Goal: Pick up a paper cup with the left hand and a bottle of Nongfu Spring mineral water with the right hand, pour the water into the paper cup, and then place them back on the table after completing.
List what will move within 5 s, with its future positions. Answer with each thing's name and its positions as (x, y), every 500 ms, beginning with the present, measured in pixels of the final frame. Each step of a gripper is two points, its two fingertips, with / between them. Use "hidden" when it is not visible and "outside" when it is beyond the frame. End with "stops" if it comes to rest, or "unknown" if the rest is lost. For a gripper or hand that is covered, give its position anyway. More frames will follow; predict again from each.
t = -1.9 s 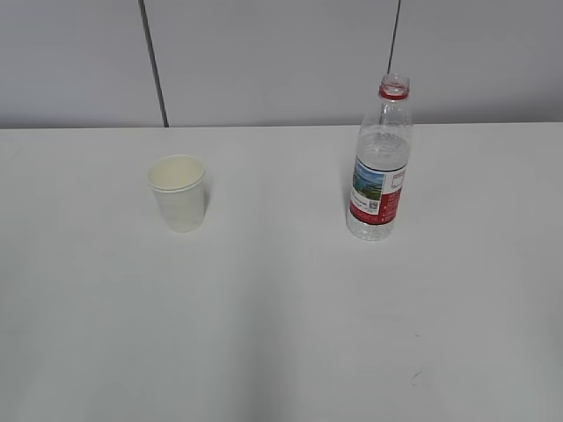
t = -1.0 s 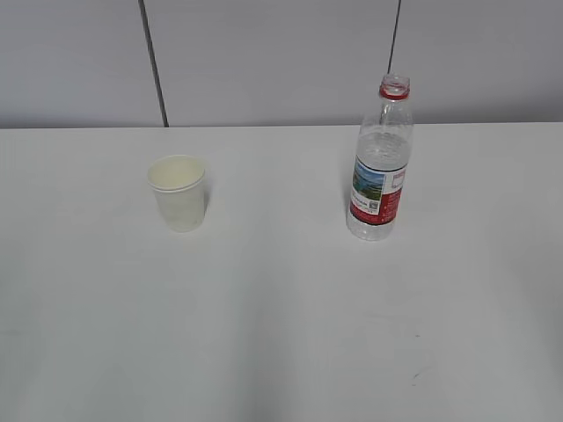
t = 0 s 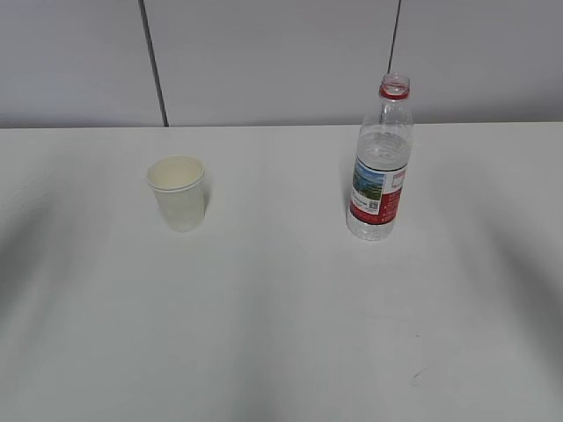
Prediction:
robot's left gripper: outside (16, 123)/(44, 125) (84, 195)/(106, 200) (106, 235)/(139, 244) (151, 212)/(187, 223) (171, 187)/(204, 196) (176, 187)/(199, 194) (180, 189)/(202, 195) stops
robot's right gripper: outside outside outside outside outside outside outside (557, 83)/outside (492, 108)/(553, 104) (432, 140)/(484, 131) (394, 167)/(438, 160)

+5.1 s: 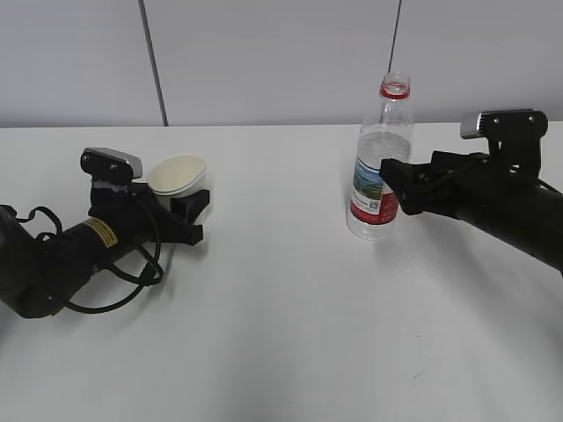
white paper cup: (180, 192) (180, 192) (183, 193) (190, 197) (208, 207) (241, 218) (263, 217) (270, 216) (272, 217) (275, 220) (278, 222)
clear water bottle with red label: (381, 164) (380, 159) (381, 158) (382, 156) (382, 155) (381, 154) (368, 149) (364, 145) (368, 142) (371, 140) (373, 139)
robot's left gripper: (183, 189)/(204, 196) (183, 189)/(204, 196) (184, 190)/(205, 197) (192, 193)/(212, 202) (208, 203)/(227, 214) (243, 212)/(260, 226) (273, 211)/(290, 226) (276, 207)/(293, 222) (278, 209)/(295, 224) (282, 214)/(298, 231) (285, 216)/(301, 233)
robot's right gripper: (387, 169)/(430, 162) (364, 173)/(402, 164) (353, 177)/(390, 167) (357, 175)/(383, 168) (359, 176)/(381, 169) (362, 177)/(384, 167) (348, 175)/(369, 161) (352, 167)/(371, 147) (359, 159)/(374, 133) (365, 153)/(376, 125) (371, 146)/(380, 117)

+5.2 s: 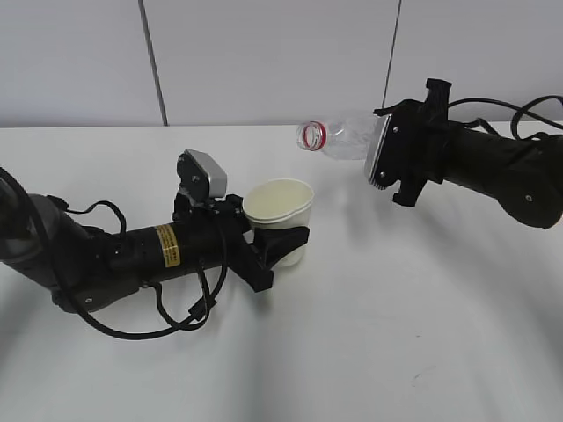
clear water bottle with red label: (374, 139) (371, 134) (369, 132) (369, 128) (369, 122) stops
robot's right gripper: (372, 145)/(381, 116) (373, 141)/(379, 112) (373, 136)/(377, 106) (373, 127)/(376, 97) (375, 124)/(379, 94) stops

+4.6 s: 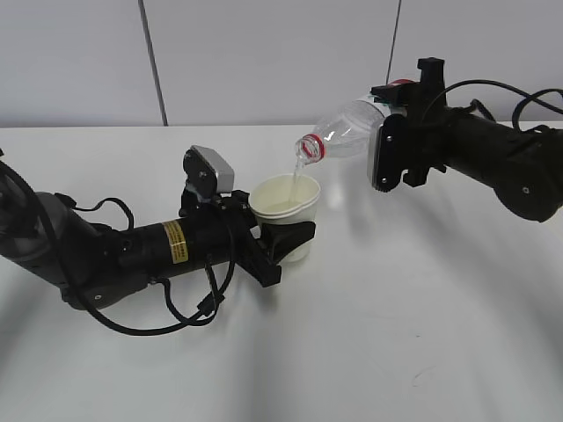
white paper cup: (285, 217) (285, 217) (283, 216) (282, 215) (282, 215) (270, 210) (247, 199) (223, 189) (200, 185) (176, 183) (155, 180)
clear water bottle with red label: (369, 120) (370, 120) (373, 118) (376, 113) (379, 105) (386, 99) (396, 96) (405, 92) stops
robot's left gripper: (292, 211)/(309, 227) (292, 212)/(309, 228) (291, 210)/(308, 226) (290, 209)/(307, 224) (290, 209)/(307, 224) (290, 209)/(307, 224) (285, 206)/(302, 221) (232, 184)/(249, 195) (178, 179)/(197, 187) (159, 177)/(179, 185) (157, 177)/(177, 184)
robot's right gripper: (377, 122)/(381, 92) (378, 122)/(382, 93) (380, 122)/(385, 92) (378, 121)/(388, 92) (373, 119)/(393, 95) (378, 122)/(403, 108) (382, 117)/(407, 110) stops

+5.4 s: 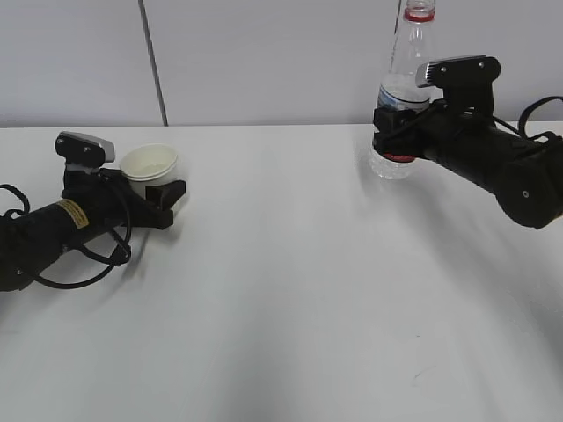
clear water bottle with red label: (406, 92) (406, 92) (405, 92) (397, 112) (390, 133) (386, 141) stops
robot's left gripper: (154, 176)/(178, 185) (147, 185)/(176, 194) (126, 193)/(158, 203) (99, 197)/(135, 205) (99, 196)/(135, 204) (99, 196)/(135, 204) (101, 196)/(137, 205) (101, 196)/(137, 205) (101, 197)/(137, 205) (102, 197)/(138, 206) (95, 185)/(132, 195)
robot's right gripper: (381, 116)/(407, 111) (381, 116)/(407, 111) (381, 116)/(406, 111) (373, 137)/(397, 131) (367, 154)/(390, 148) (365, 158)/(387, 153) (365, 158)/(388, 153) (356, 162)/(393, 153) (360, 171)/(396, 163) (374, 178)/(412, 169) (391, 171)/(431, 161)

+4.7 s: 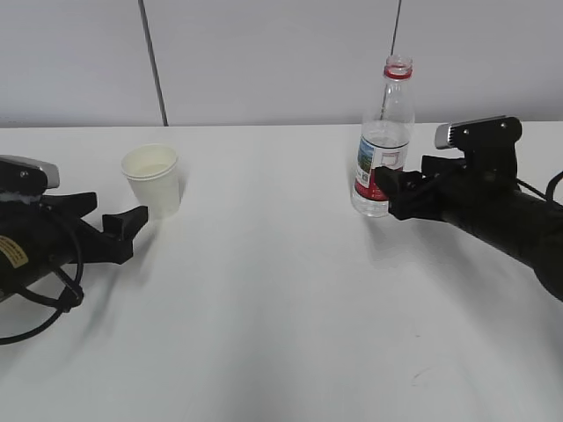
robot's left gripper: (103, 200)/(139, 209) (82, 158)/(121, 168) (66, 128)/(105, 134) (27, 53)/(69, 53) (27, 40)/(70, 40) outside/(47, 151) outside/(31, 172) outside/(26, 167) outside/(15, 154) outside outside
robot's right gripper: (380, 175)/(418, 166) (402, 151)/(445, 141) (431, 99)/(480, 88) outside outside (546, 68)/outside (549, 77)/outside (557, 131)/outside outside outside outside

